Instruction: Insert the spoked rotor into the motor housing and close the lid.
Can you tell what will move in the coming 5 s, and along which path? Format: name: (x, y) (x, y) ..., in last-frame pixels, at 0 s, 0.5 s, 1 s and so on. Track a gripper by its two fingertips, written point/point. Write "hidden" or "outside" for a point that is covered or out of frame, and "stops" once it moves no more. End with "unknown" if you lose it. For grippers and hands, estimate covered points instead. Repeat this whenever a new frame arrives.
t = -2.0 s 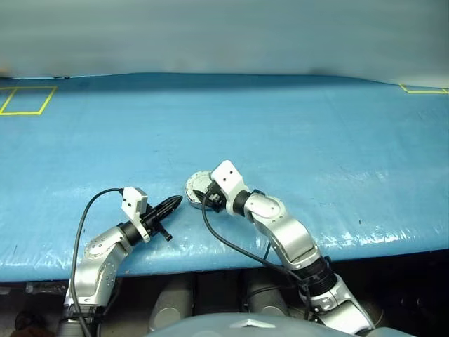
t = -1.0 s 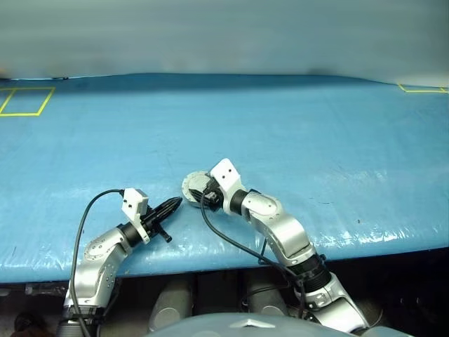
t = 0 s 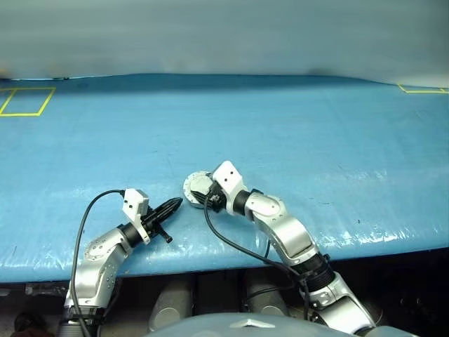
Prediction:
left gripper: (182, 198)/(183, 200) (183, 198)/(185, 200) (184, 198)/(185, 200) (184, 198)/(185, 200) (184, 198)/(185, 200) (184, 198)/(185, 200) (184, 198)/(185, 200) (183, 185)/(185, 187) (183, 186)/(185, 188) (187, 183)/(189, 185) (192, 182)/(193, 185)

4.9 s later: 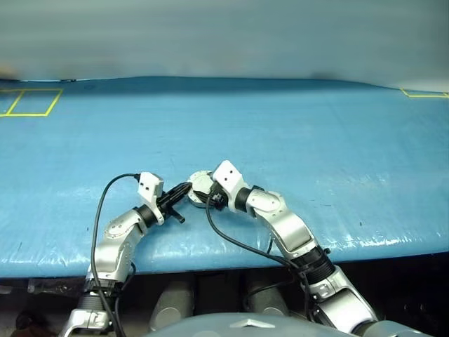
round silver lid: (204, 186) (210, 186) (209, 186) (208, 186) (206, 186) (206, 185) (212, 180) (222, 154) (210, 136) (201, 149) (199, 153)
silver motor housing: (205, 190) (210, 190) (210, 190) (208, 190) (207, 190) (206, 190) (213, 184) (222, 158) (211, 139) (201, 151) (199, 154)
left gripper: (191, 182)/(192, 185) (195, 184)/(196, 186) (195, 184)/(196, 186) (194, 184)/(195, 186) (192, 185)/(194, 187) (191, 185)/(192, 187) (183, 172)/(185, 174) (175, 161)/(185, 159) (192, 160)/(201, 154) (194, 153)/(200, 143) (198, 151)/(202, 144)
right gripper: (194, 191)/(210, 173) (203, 185)/(224, 166) (224, 181)/(242, 180) (221, 180)/(226, 183) (218, 182)/(222, 189) (217, 183)/(220, 190) (225, 176)/(226, 184) (236, 152)/(236, 159) (229, 132)/(229, 140) (219, 143)/(220, 151) (217, 145)/(219, 153)

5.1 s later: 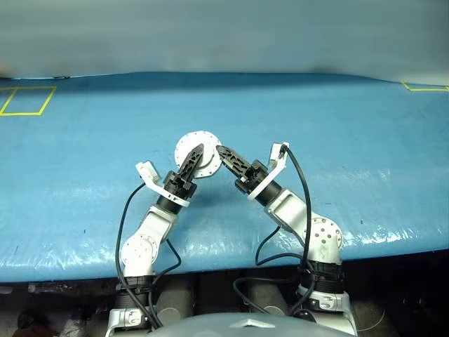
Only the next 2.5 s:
round silver lid: (199, 154) (201, 157) (149, 155) (124, 159) (126, 160) (120, 163)
silver motor housing: (199, 155) (201, 158) (150, 157) (126, 163) (128, 164) (122, 167)
left gripper: (199, 151)/(203, 144) (201, 154)/(204, 147) (149, 153)/(149, 145) (122, 158)/(124, 147) (70, 145)/(94, 129) (161, 164)/(184, 177)
right gripper: (216, 145)/(218, 154) (213, 144)/(218, 155) (218, 142)/(222, 153) (219, 144)/(222, 155) (223, 152)/(241, 154) (246, 158)/(268, 148)

